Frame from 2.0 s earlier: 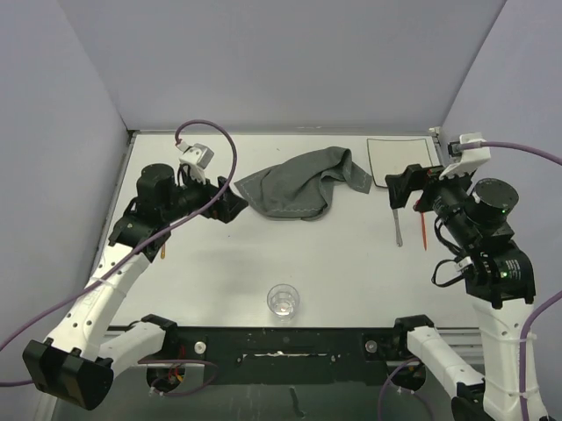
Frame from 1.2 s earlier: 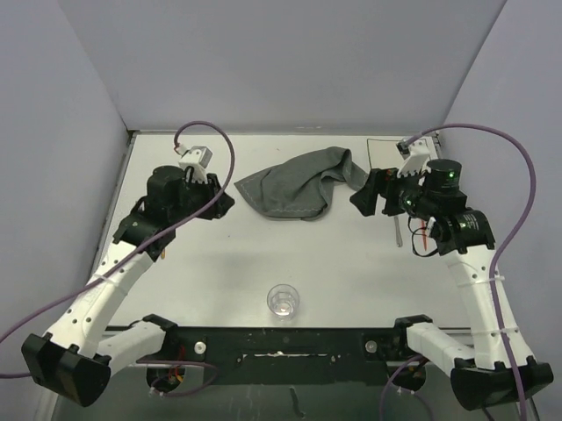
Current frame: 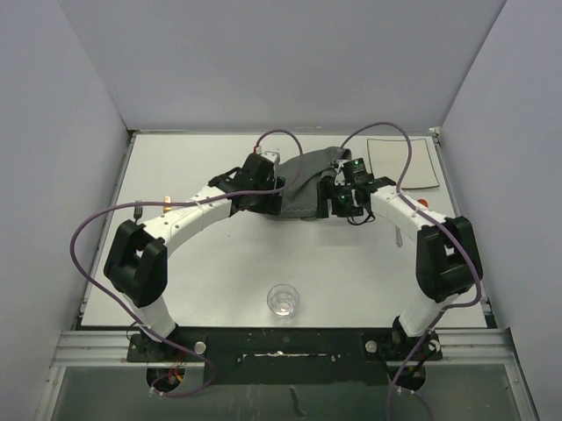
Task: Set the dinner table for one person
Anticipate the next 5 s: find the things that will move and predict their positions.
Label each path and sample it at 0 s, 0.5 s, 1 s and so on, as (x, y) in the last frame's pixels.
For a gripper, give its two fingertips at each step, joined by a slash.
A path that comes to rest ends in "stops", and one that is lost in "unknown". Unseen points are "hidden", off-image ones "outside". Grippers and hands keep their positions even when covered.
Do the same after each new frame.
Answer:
dark grey cloth placemat: (300, 185) (300, 185) (300, 185) (300, 186) (302, 186) (305, 185) (312, 214) (312, 216) stops
robot's left gripper: (259, 206)/(279, 209) (255, 213)/(274, 217) (253, 210)/(272, 214) (251, 211)/(270, 215) (248, 213)/(268, 216) (247, 214)/(264, 216) (243, 214)/(263, 215) (234, 210)/(258, 210) (241, 207)/(263, 206) (240, 202)/(264, 202) (243, 213)/(266, 214)
robot's right gripper: (317, 217)/(340, 215) (313, 201)/(320, 201) (307, 209)/(320, 208) (318, 207)/(333, 207) (319, 212)/(322, 212) (302, 201)/(304, 201) (293, 179)/(295, 180) (300, 189)/(302, 189) (309, 192)/(310, 192) (312, 193)/(313, 194) (311, 195)/(313, 196)

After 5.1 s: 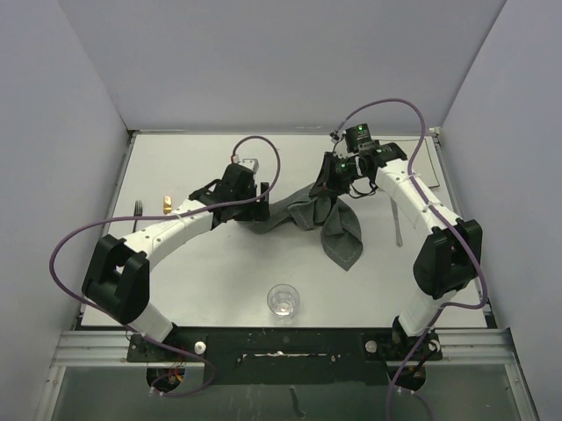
dark grey cloth placemat: (313, 218) (313, 218) (313, 218) (314, 218) (314, 218) (314, 218) (314, 218) (314, 218) (276, 198) (242, 205) (243, 210)
robot's left gripper: (245, 214)/(268, 214) (258, 222)/(269, 223) (258, 197)/(263, 198) (259, 214)/(274, 217) (265, 217)/(282, 220) (268, 210)/(286, 216) (274, 219)/(288, 223) (271, 209)/(272, 209) (227, 144)/(229, 144) (197, 144)/(198, 144) (209, 158)/(210, 158)
robot's right gripper: (311, 195)/(313, 196) (314, 194)/(315, 195) (326, 196)/(328, 196) (325, 199)/(327, 199) (325, 200)/(326, 200) (325, 201)/(326, 201) (325, 203)/(327, 203) (325, 204)/(327, 205) (327, 206)/(331, 207) (338, 193)/(340, 194) (313, 196)/(321, 199)

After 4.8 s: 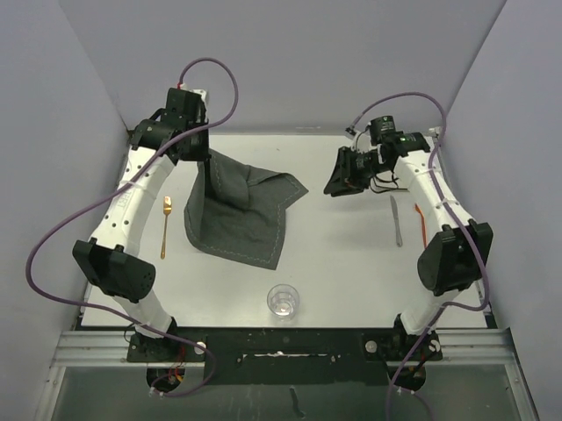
dark grey cloth placemat: (241, 209) (246, 211) (248, 213) (247, 214) (246, 215) (246, 216) (246, 217) (245, 218) (246, 217) (250, 211) (259, 197)
robot's left gripper: (203, 155)/(204, 155) (228, 154)/(229, 154) (223, 154)/(225, 154) (221, 163)/(222, 163) (221, 165)/(223, 165) (224, 166)/(225, 166) (225, 166)/(226, 166) (225, 167)/(226, 167) (225, 169)/(226, 169) (221, 167)/(222, 167) (219, 156)/(221, 157)
robot's right gripper: (325, 192)/(331, 194) (280, 187)/(289, 194) (236, 196)/(245, 206) (238, 191)/(246, 195) (251, 201)/(253, 202) (251, 210)/(263, 217) (240, 198)/(250, 207) (237, 203)/(238, 204) (237, 198)/(238, 199) (260, 167)/(261, 168) (302, 126)/(303, 127)

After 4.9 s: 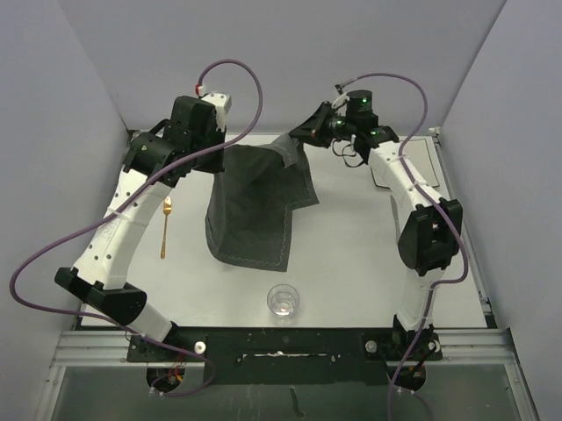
dark grey cloth placemat: (257, 201) (267, 176) (272, 151) (259, 141) (267, 179) (280, 218) (280, 227) (281, 229) (283, 230) (283, 230) (282, 221)
robot's left gripper: (220, 161)/(221, 161) (223, 128)/(225, 129) (219, 101)/(220, 101) (204, 79)/(206, 80) (229, 190)/(230, 191) (245, 244)/(247, 245) (252, 259)/(255, 259) (255, 241)/(269, 245) (247, 232)/(248, 232) (238, 224)/(239, 224) (233, 211)/(234, 211)
robot's right gripper: (292, 134)/(293, 135) (317, 101)/(317, 102) (316, 68)/(316, 68) (326, 67)/(326, 68) (338, 126)/(339, 127) (354, 190)/(356, 191) (354, 216)/(356, 217) (351, 203)/(363, 205) (328, 194)/(329, 194) (316, 197)/(317, 197) (312, 199)/(313, 199)

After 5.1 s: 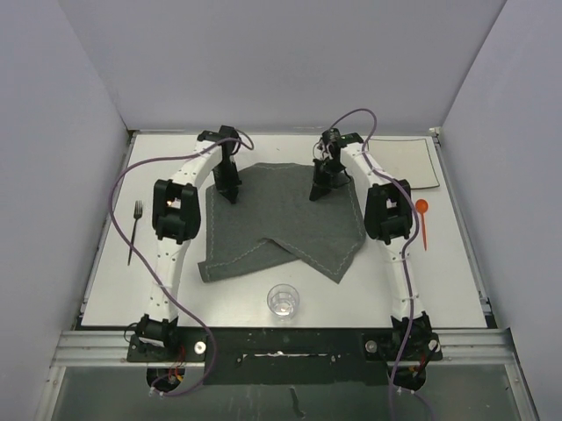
dark grey cloth placemat: (282, 218) (280, 205) (280, 205) (280, 205) (280, 205) (279, 205) (278, 211) (276, 221) (277, 227) stops
robot's left gripper: (233, 202)/(234, 202) (233, 188)/(233, 188) (233, 187)/(233, 187) (233, 187)/(234, 187) (233, 187)/(234, 187) (233, 187)/(233, 187) (232, 187)/(233, 186) (229, 186)/(229, 186) (229, 187)/(229, 187) (226, 194)/(227, 194) (225, 194)/(230, 193)
robot's right gripper: (312, 199)/(313, 199) (314, 185)/(315, 185) (313, 177)/(315, 178) (316, 226)/(317, 226) (323, 248)/(324, 248) (321, 256)/(322, 256) (328, 271)/(330, 271) (348, 298)/(350, 298) (342, 286)/(343, 286) (325, 225)/(326, 224) (355, 187)/(360, 188)

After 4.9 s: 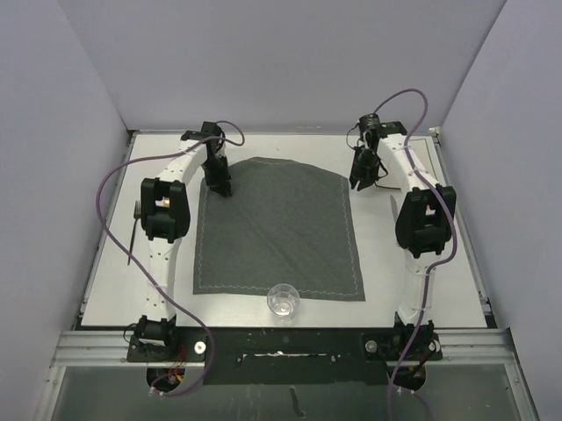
robot's left gripper: (226, 195)/(230, 194) (221, 188)/(232, 185) (224, 196)/(235, 195) (231, 198)/(242, 197) stops
robot's right gripper: (352, 189)/(357, 190) (347, 185)/(353, 189) (341, 184)/(347, 189) (344, 175)/(350, 180) (336, 175)/(337, 177) (320, 177)/(321, 178) (299, 177)/(300, 177) (315, 208)/(320, 208) (322, 192)/(330, 195) (318, 192)/(326, 195) (317, 193)/(325, 196)

